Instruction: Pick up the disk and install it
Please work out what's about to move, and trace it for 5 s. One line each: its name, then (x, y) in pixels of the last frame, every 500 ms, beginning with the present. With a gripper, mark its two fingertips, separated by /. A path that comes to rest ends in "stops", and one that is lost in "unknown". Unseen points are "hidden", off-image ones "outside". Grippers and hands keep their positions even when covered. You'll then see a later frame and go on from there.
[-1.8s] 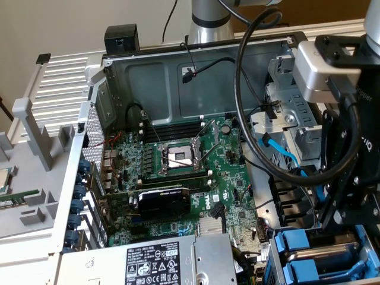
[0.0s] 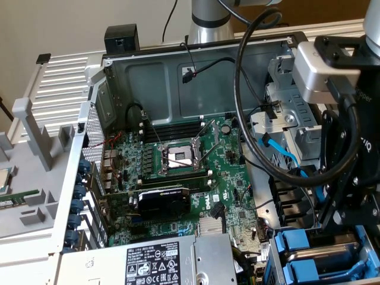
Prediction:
black robot gripper: (330, 229)/(332, 236) (328, 224)/(333, 236) (326, 219)/(334, 237) (327, 216)/(335, 235) (331, 217)/(337, 229) (335, 217)/(338, 224) (337, 215)/(340, 222) (337, 214)/(340, 221) (337, 214)/(340, 221) (336, 209)/(339, 216) (335, 205)/(338, 212)

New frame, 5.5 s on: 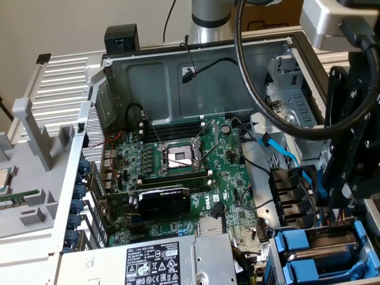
black robot gripper: (335, 201)/(338, 208) (334, 197)/(337, 203) (335, 195)/(338, 202) (336, 193)/(339, 199) (338, 189)/(341, 195) (338, 187)/(341, 193) (339, 185)/(342, 191) stops

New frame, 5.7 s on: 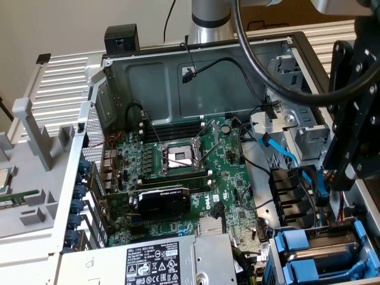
black robot gripper: (337, 183)/(340, 190) (334, 176)/(341, 193) (330, 168)/(342, 196) (327, 166)/(342, 200) (326, 170)/(339, 204) (324, 174)/(337, 208) (322, 178)/(335, 211) (321, 180)/(333, 213) stops

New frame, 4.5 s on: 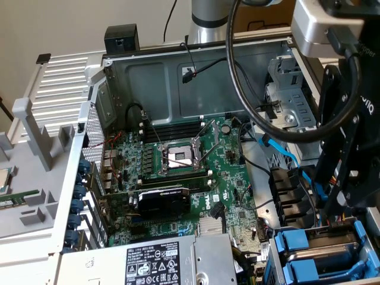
black robot gripper: (321, 182)/(332, 214) (320, 182)/(332, 215) (320, 181)/(331, 215) (320, 181)/(331, 215) (320, 181)/(331, 215) (320, 181)/(331, 216) (320, 182)/(331, 216) (321, 187)/(329, 212) (321, 189)/(329, 214) stops

